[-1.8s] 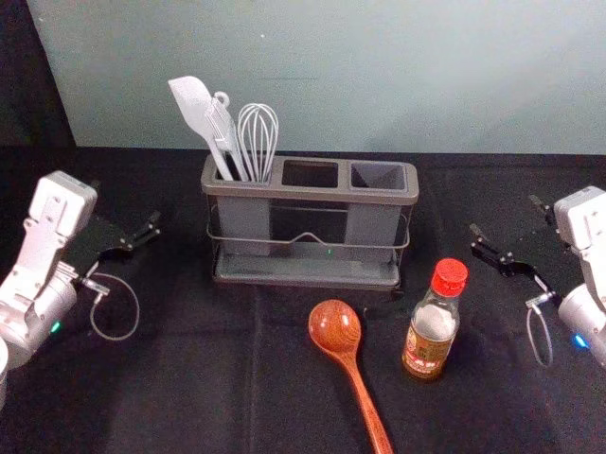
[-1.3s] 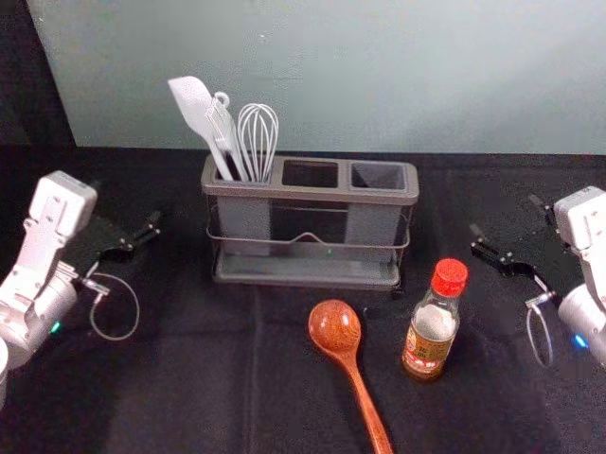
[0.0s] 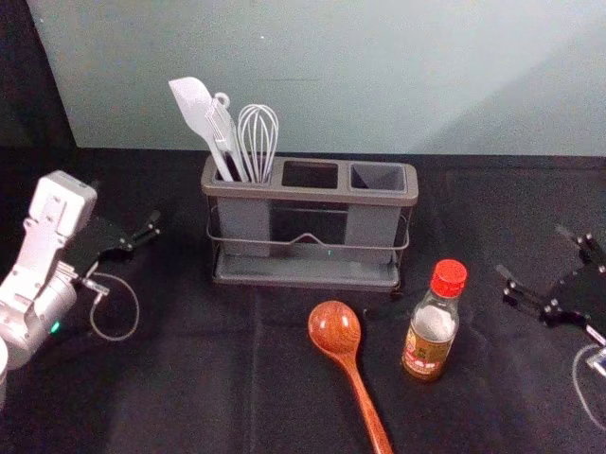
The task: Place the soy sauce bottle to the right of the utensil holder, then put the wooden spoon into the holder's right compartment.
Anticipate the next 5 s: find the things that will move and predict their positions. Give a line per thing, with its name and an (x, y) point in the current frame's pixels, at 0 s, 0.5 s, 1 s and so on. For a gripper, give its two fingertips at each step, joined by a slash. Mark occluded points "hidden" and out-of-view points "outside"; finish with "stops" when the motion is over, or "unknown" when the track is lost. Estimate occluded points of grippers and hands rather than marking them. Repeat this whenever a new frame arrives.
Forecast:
soy sauce bottle with red cap: (434, 323) (434, 323) (434, 323) (434, 321) (435, 320) (436, 320) (436, 320) (438, 317) (443, 304) (449, 290) (455, 268)
robot's right gripper: (500, 273)/(555, 235) (507, 307)/(558, 264) (460, 308)/(506, 262) (409, 293)/(455, 249) (412, 283)/(443, 255) (420, 278)/(437, 261) (420, 277)/(438, 260) (420, 277)/(438, 260) (420, 277)/(437, 260) (431, 249)/(449, 232) (439, 226)/(457, 211)

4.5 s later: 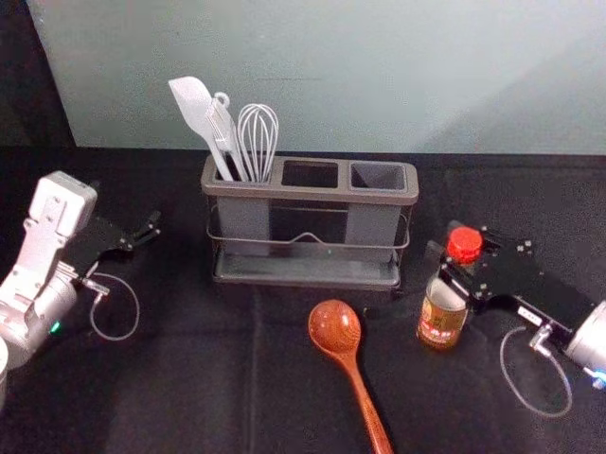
soy sauce bottle with red cap: (449, 290) (455, 268) (451, 250) (444, 239) (437, 234) stops
robot's right gripper: (431, 249)/(449, 232) (439, 226)/(457, 211) (438, 207)/(455, 194) (428, 192)/(445, 181) (426, 189)/(443, 178) (428, 185)/(465, 161) (434, 194)/(483, 158) (363, 268)/(404, 217) (312, 343)/(349, 292) (319, 351)/(360, 304) (320, 346)/(362, 299)

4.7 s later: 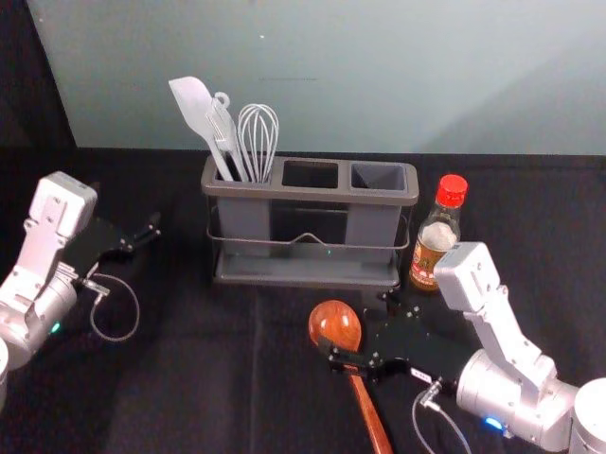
wooden spoon: (349, 365) (349, 365) (349, 365) (349, 365) (349, 365) (349, 365) (349, 365) (349, 365) (350, 365) (356, 359) (378, 340)
robot's right gripper: (321, 346)/(362, 299) (320, 347)/(361, 300) (320, 349)/(362, 302) (337, 383)/(384, 338) (339, 359)/(391, 325) (312, 344)/(362, 314) (307, 344)/(357, 313) (306, 348)/(354, 316) (307, 341)/(349, 314) (313, 334)/(354, 307) (329, 311)/(373, 279)

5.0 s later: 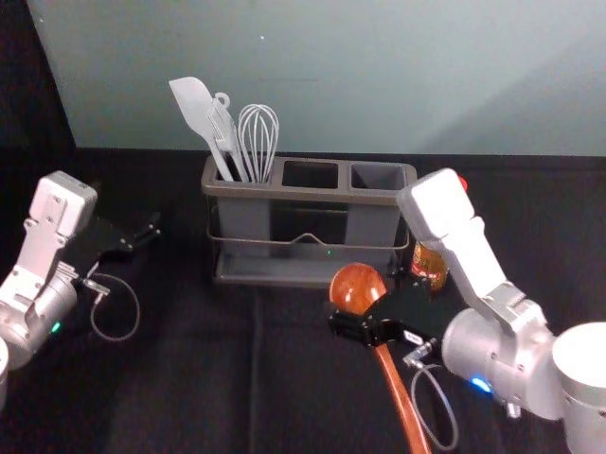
wooden spoon: (378, 340) (400, 292) (419, 252) (432, 215) (426, 187) (419, 159) (405, 117) (390, 79) (376, 67) (366, 75) (364, 99)
robot's right gripper: (329, 311)/(373, 279) (350, 262)/(401, 219) (382, 210)/(446, 169) (390, 190)/(454, 151) (390, 191)/(454, 151) (383, 149)/(445, 107) (358, 88)/(412, 40) (347, 55)/(398, 1) (331, 45)/outside (322, 52)/(369, 5) (320, 87)/(366, 45)

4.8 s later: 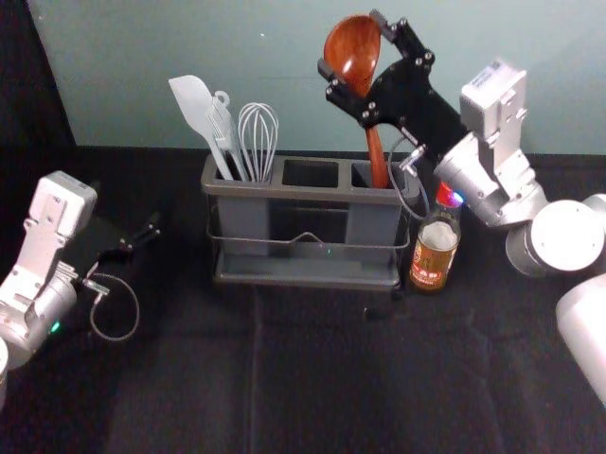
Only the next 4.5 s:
wooden spoon: (364, 89) (364, 115) (365, 142) (365, 168) stops
robot's right gripper: (321, 67)/(368, 23) (322, 114)/(367, 73) (329, 117)/(381, 72) (332, 89)/(393, 36) (372, 110)/(440, 57) (487, 95)/(568, 60) (527, 141)/(603, 115) (485, 215)/(545, 190) stops

